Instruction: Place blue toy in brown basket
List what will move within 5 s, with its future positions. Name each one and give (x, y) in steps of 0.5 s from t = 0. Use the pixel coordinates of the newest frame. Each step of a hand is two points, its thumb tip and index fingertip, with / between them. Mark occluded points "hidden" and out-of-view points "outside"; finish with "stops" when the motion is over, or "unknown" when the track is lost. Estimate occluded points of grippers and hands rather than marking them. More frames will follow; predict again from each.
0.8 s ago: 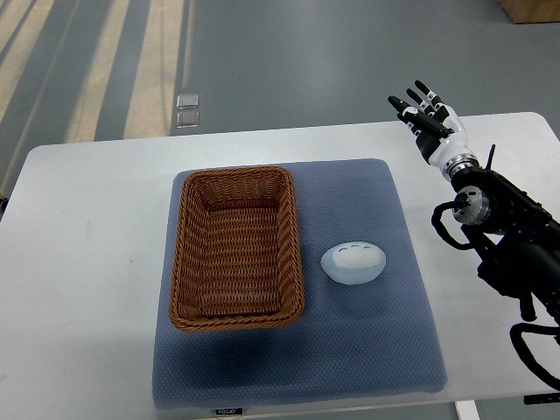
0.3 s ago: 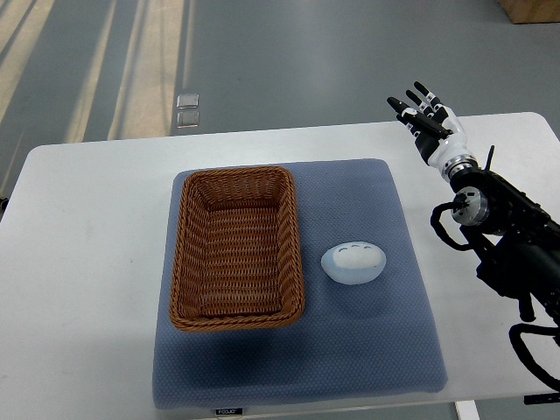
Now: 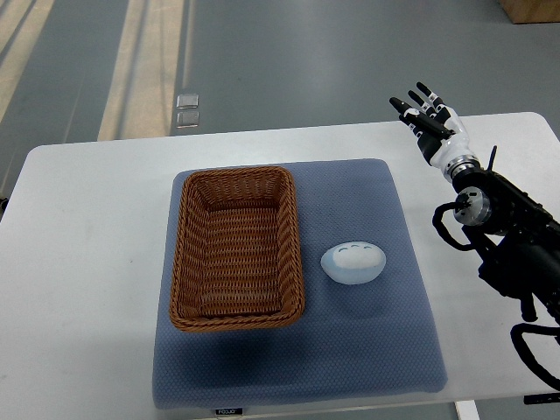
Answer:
light blue plush toy: (353, 262) (353, 262) (353, 262) (353, 262) (353, 262) (353, 262) (353, 262) (353, 263) (318, 242) (274, 216) (230, 190)
five-fingered robot hand: (391, 100)/(418, 84) (393, 100)/(420, 84) (407, 82)/(436, 63) (385, 98)/(402, 54) (367, 178)/(342, 121) (374, 262)/(326, 212) (369, 288)/(324, 241) (363, 283)/(327, 247) (324, 257)/(297, 221) (277, 226)/(259, 187) (230, 194)/(221, 153)

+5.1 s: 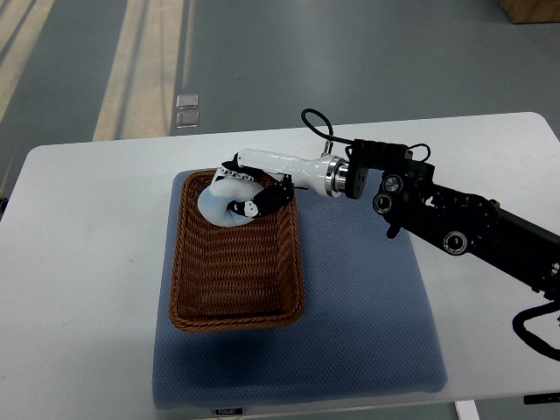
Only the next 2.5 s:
light blue plush toy: (231, 201) (225, 235) (219, 268) (216, 283) (217, 287) (217, 290)
five-fingered robot hand: (229, 207)/(222, 165) (229, 224)/(215, 176) (229, 241)/(207, 187) (268, 205)/(255, 157) (331, 135)/(339, 103) (380, 81)/(404, 60)

